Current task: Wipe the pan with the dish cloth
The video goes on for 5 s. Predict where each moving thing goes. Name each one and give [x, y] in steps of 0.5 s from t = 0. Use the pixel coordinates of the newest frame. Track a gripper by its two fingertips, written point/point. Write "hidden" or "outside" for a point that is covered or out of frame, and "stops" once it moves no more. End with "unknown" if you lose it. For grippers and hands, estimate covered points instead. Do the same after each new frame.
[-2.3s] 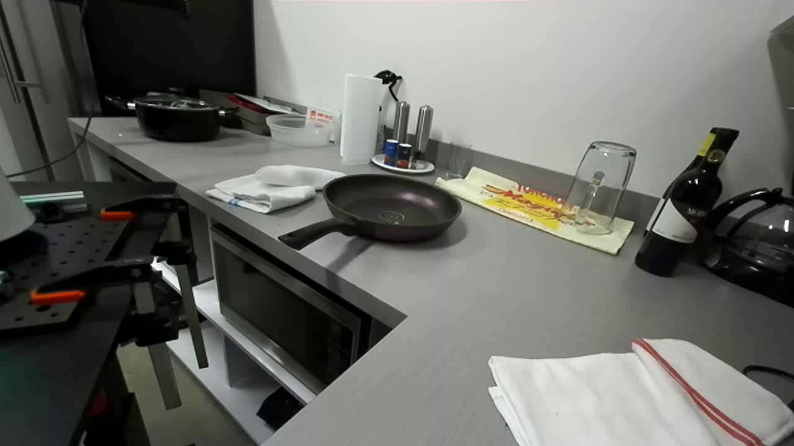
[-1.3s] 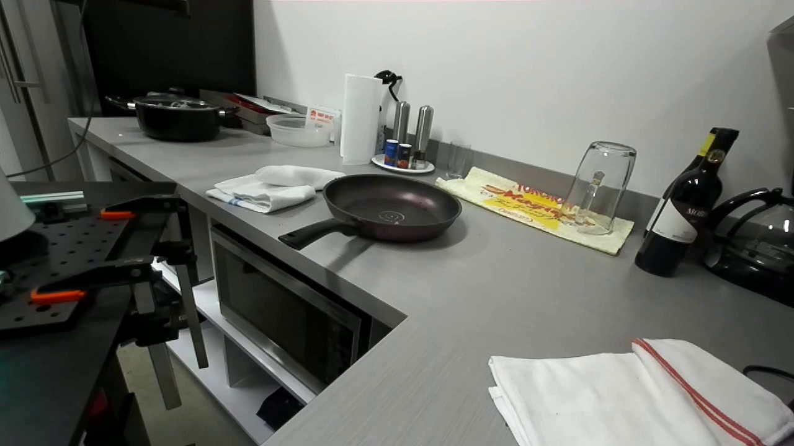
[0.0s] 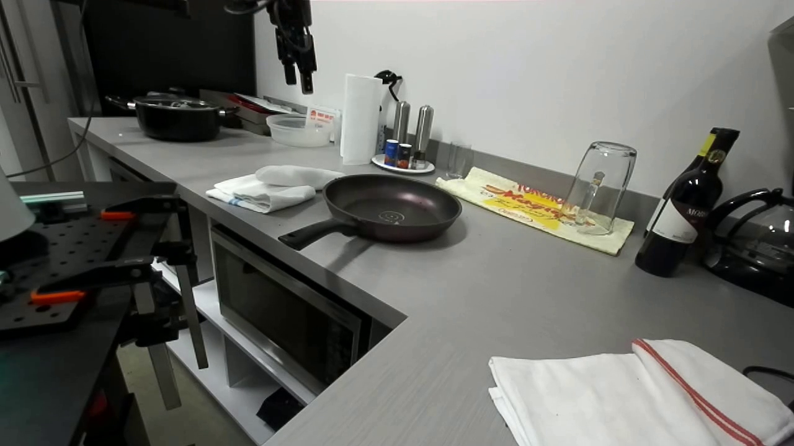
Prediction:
white dish cloth: [300, 177] [300, 177] [300, 177] [300, 177] [301, 177] [302, 177] [307, 173] [323, 147] [349, 131] [364, 142] [363, 161]
gripper: [308, 94]/[293, 85] [335, 146]/[320, 133] [339, 162]/[327, 146] [323, 170]/[315, 152] [311, 181]/[301, 163] [310, 182]/[303, 171] [311, 177]/[309, 174] [328, 142]/[326, 140] [356, 115]/[354, 112] [373, 134]/[371, 131] [373, 155]/[371, 152]

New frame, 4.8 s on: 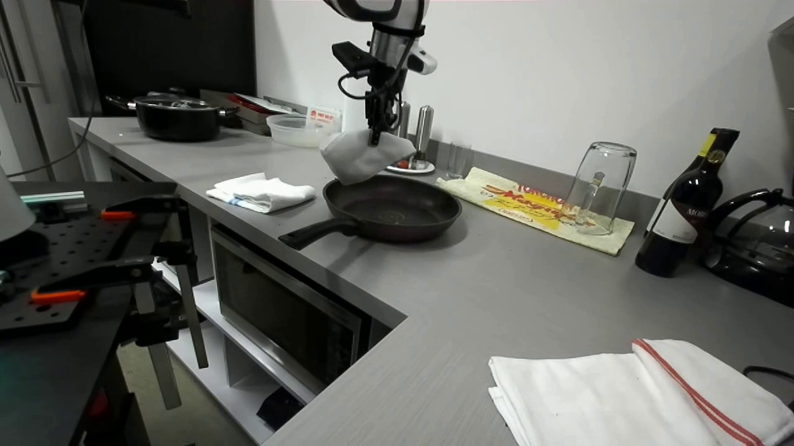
white dish cloth: [365, 155] [361, 171] [357, 187] [354, 189] [355, 195] [382, 205] [408, 207] [434, 199] [430, 169] [361, 118] [311, 111]
gripper: [373, 146]/[371, 144] [372, 169]/[370, 166] [354, 181]/[353, 178] [348, 186]/[346, 183] [349, 198]/[346, 195] [364, 205]/[361, 203] [409, 225]/[404, 225] [438, 221]/[434, 222] [446, 156]/[441, 158] [362, 100]/[359, 100] [316, 104]/[314, 103]

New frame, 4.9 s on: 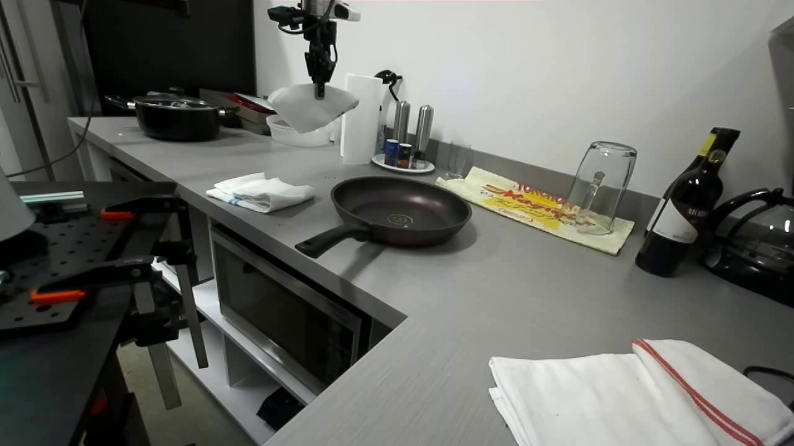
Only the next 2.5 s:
white dish cloth: [313, 107] [307, 124] [303, 141] [302, 154] [301, 168] [300, 175]
gripper: [322, 99]/[319, 98] [306, 124]/[304, 123] [312, 132]/[310, 130] [308, 142]/[301, 136] [296, 132]/[282, 120] [281, 84]/[265, 76]

